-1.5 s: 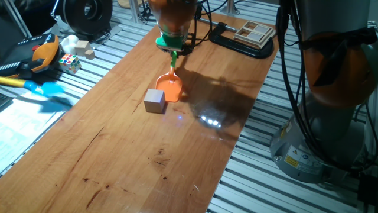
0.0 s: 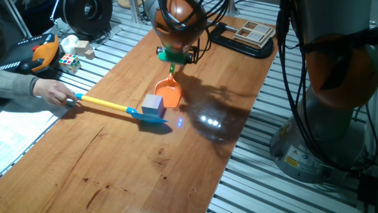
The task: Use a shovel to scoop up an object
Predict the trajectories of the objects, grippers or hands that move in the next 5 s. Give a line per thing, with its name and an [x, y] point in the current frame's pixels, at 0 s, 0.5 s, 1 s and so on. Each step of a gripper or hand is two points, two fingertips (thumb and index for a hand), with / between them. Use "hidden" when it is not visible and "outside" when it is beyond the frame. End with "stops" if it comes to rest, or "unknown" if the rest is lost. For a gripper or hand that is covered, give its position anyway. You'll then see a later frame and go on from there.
wooden cube: [152, 106] [154, 102] [157, 98] [158, 98] [159, 97] [155, 94] [151, 91] [147, 89] [146, 90] [150, 92] [154, 93]
orange shovel with green shaft: [171, 74] [171, 74] [171, 75] [170, 76] [169, 76] [165, 74] [162, 72] [157, 70] [151, 71] [150, 73] [149, 75]
blue shovel with yellow shaft: [117, 107] [117, 100] [116, 91] [117, 101] [117, 110] stops
human hand: [77, 98]/[66, 102] [77, 96]/[66, 100] [76, 92]/[66, 97] [79, 100]/[69, 104] [77, 105]/[69, 109] [58, 97]/[51, 102] [40, 90]/[34, 95] [25, 83]/[20, 89] outside outside outside
gripper: [171, 61]/[176, 62] [171, 62]/[175, 63] [171, 62]/[176, 63] [171, 64]/[175, 65] [170, 66]/[174, 67] [169, 66]/[174, 68] [165, 63]/[170, 64] [156, 60]/[161, 60] [148, 62]/[153, 62] [145, 66]/[150, 65] [143, 69]/[148, 67]

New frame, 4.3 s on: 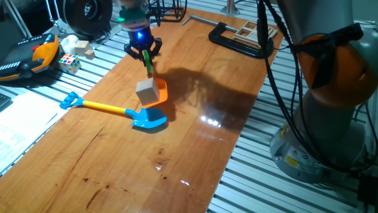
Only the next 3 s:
wooden cube: [148, 92] [152, 93] [156, 93] [163, 93] [170, 93] [174, 92] [176, 91]
orange shovel with green shaft: [150, 72] [149, 74] [149, 76] [151, 78] [152, 81] [152, 84] [152, 86]
gripper: [146, 64]/[151, 63] [144, 68]/[149, 66] [142, 70]/[146, 68] [143, 74]/[147, 72] [145, 77]/[148, 75] [147, 85]/[149, 82] [147, 87]/[149, 84]

